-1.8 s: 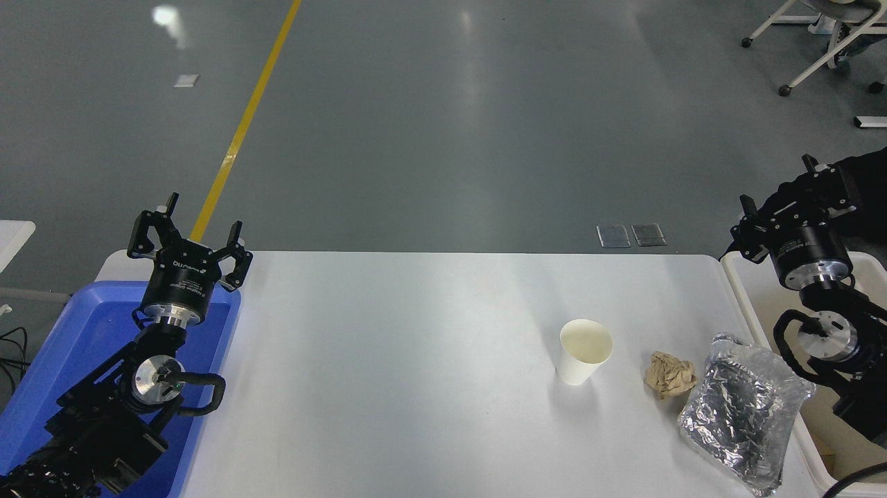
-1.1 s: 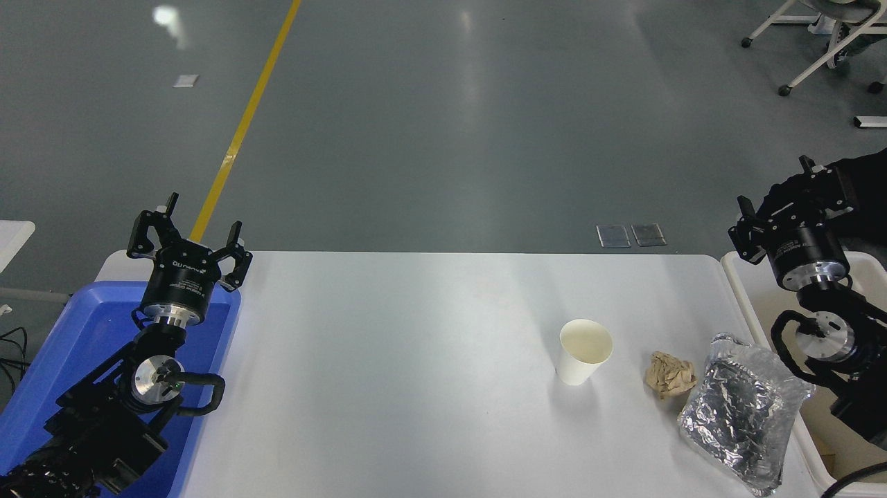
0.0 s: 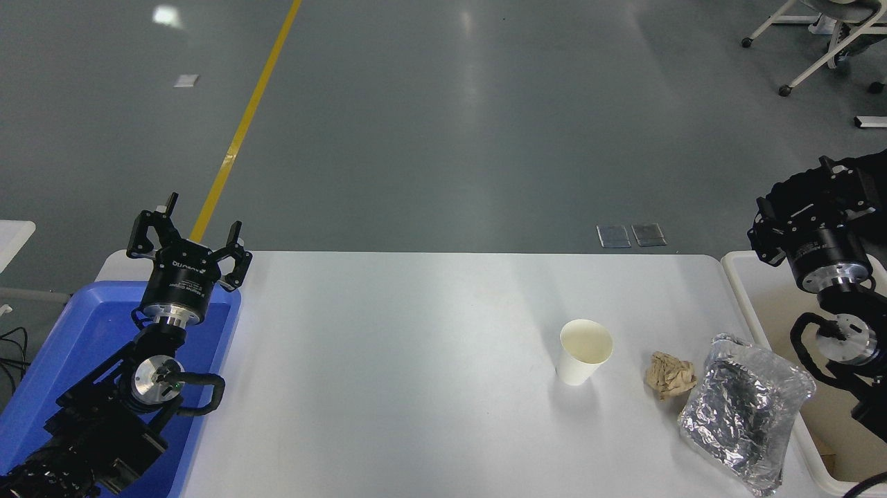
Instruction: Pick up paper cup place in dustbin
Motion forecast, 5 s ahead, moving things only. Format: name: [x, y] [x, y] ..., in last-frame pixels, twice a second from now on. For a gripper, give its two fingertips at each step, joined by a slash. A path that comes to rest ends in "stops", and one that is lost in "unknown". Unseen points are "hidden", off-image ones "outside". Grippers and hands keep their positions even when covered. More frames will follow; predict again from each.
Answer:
robot's right gripper: [814, 157]/[756, 195] [818, 155]/[760, 194] [790, 137]/[758, 189] [739, 119]/[759, 170] [641, 118]/[692, 146] [603, 215]/[664, 234] [614, 247]/[683, 267] [615, 267]/[684, 283] [604, 317]/[666, 328] [591, 345]/[647, 355] [608, 361]/[608, 361]

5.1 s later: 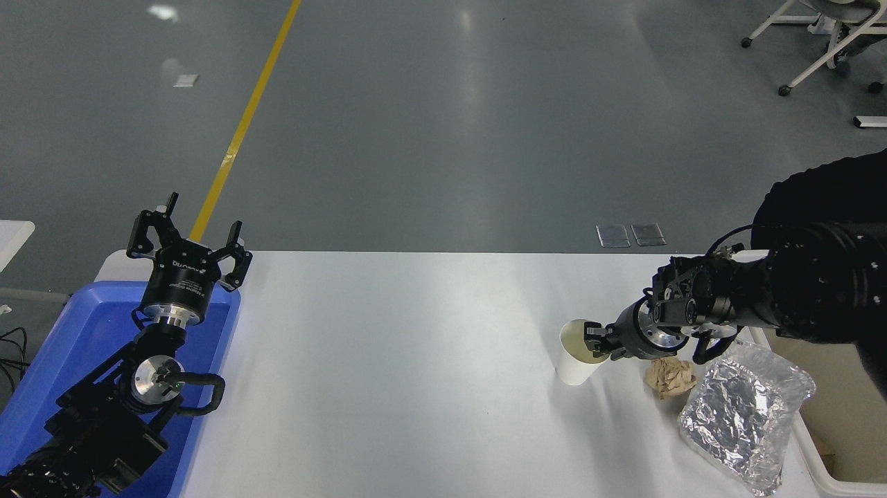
white paper cup: [583, 351] [596, 301] [645, 204] [686, 141] [747, 130] [843, 164] [884, 244] [868, 316] [852, 365] hidden hidden
robot's right gripper: [607, 360]/[607, 360] [618, 308]/[618, 308] [678, 212]/[678, 212] [707, 154]/[707, 154] [768, 138]/[768, 138] [873, 174]/[873, 174] outside outside [857, 375]/[882, 398] [843, 339]/[886, 386] [773, 222]/[816, 260]

